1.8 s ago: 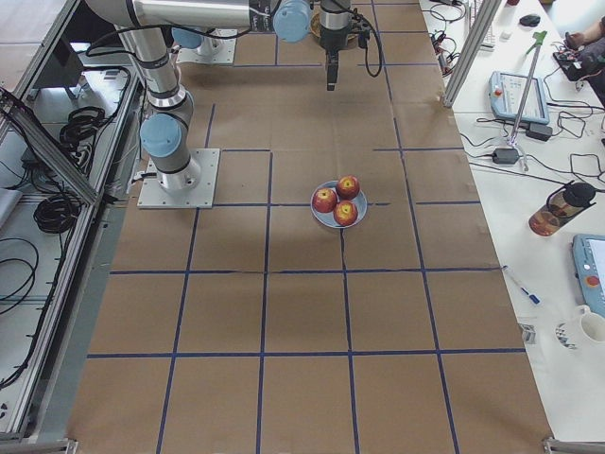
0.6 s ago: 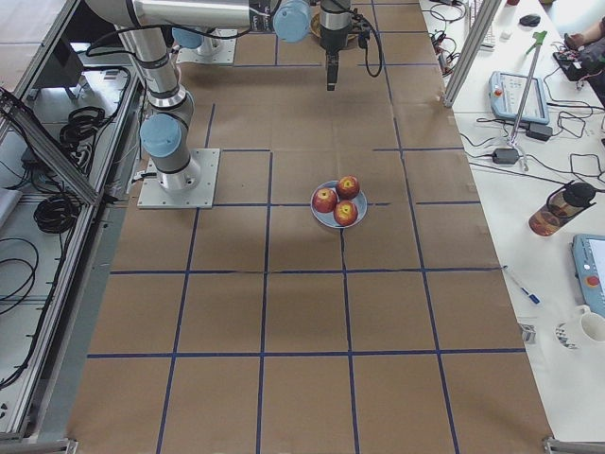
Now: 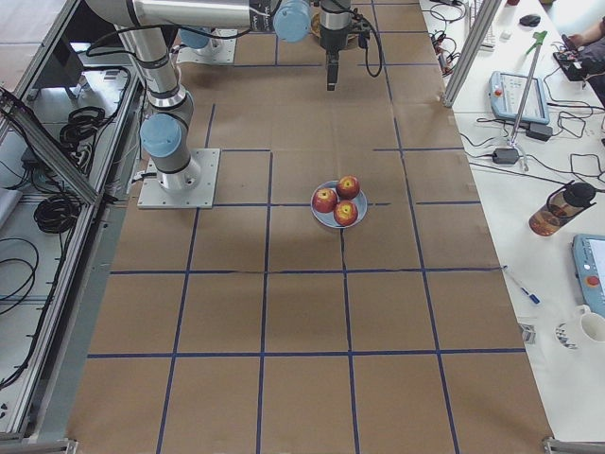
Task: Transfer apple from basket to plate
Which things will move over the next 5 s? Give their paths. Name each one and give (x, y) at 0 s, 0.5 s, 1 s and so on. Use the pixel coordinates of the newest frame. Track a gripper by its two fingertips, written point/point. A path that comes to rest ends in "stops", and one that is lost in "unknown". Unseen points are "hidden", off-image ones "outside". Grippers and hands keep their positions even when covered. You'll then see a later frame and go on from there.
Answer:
red-yellow apple: hidden hidden hidden hidden hidden hidden hidden hidden (341, 59) (339, 76) (337, 91)
robot's left gripper: outside/(318, 8) (333, 3)/(329, 15) (345, 12)/(339, 23) (344, 19)/(338, 30) (342, 26)/(336, 36) (341, 30)/(336, 38) (341, 28)/(338, 34) (341, 34)/(340, 41) (341, 62)/(340, 70) (339, 86)/(338, 94) (336, 92)/(335, 100)

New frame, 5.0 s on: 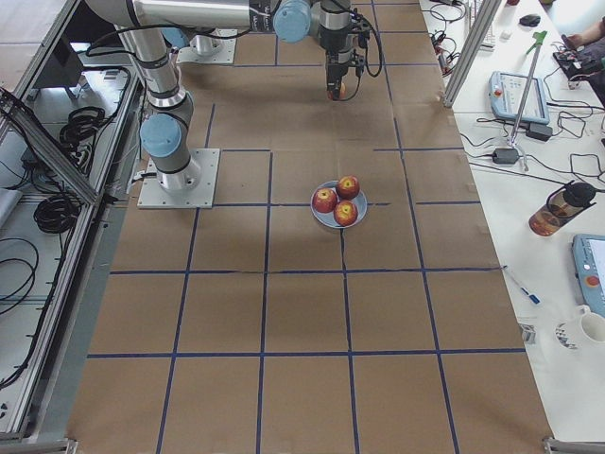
robot's left gripper: (336, 91)/(335, 100) (337, 95)/(336, 104) (337, 95)/(336, 105) (338, 91)/(337, 104) (341, 69)/(341, 84) (337, 15)/(336, 29) outside outside stops
robot's right gripper: (331, 71)/(331, 90) (331, 71)/(331, 90) (330, 71)/(330, 90) (330, 71)/(330, 90) (331, 71)/(331, 90) (331, 71)/(330, 90) (336, 69)/(334, 88) (344, 67)/(342, 84) (342, 80)/(341, 96) (339, 91)/(337, 106) (340, 91)/(339, 106)

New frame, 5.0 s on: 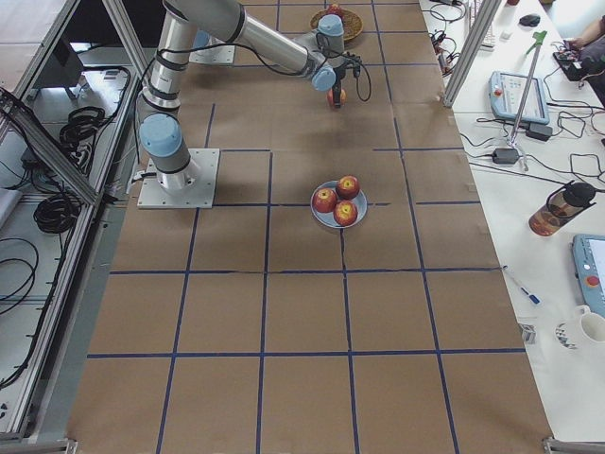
red-yellow apple: (337, 96) (337, 96) (337, 96) (337, 96) (342, 98) (349, 101) (355, 104) (350, 129) (340, 166) (339, 180) (340, 187)
robot's right gripper: (340, 91)/(339, 106) (340, 92)/(339, 108) (339, 94)/(338, 109) (339, 92)/(339, 107) (341, 93)/(340, 107) (347, 93)/(347, 101) (358, 94)/(359, 102) (357, 131)/(359, 142) (341, 171)/(344, 183) (340, 183)/(343, 194) (341, 189)/(344, 201)

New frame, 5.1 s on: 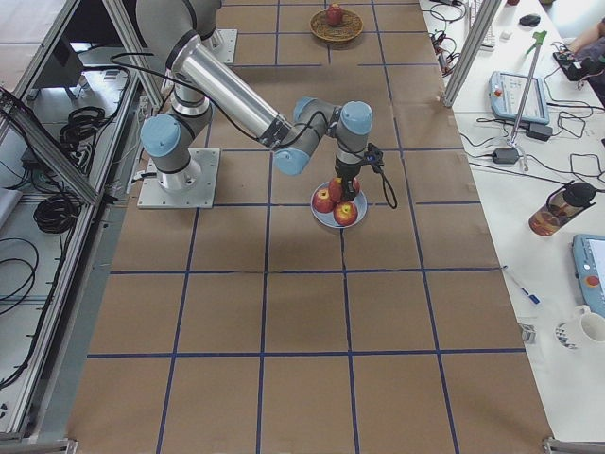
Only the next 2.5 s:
robot's right gripper: (341, 189)/(344, 201) (341, 185)/(345, 203) (347, 170)/(353, 191) (352, 130)/(359, 152) (340, 80)/(344, 100) (335, 72)/(336, 91)

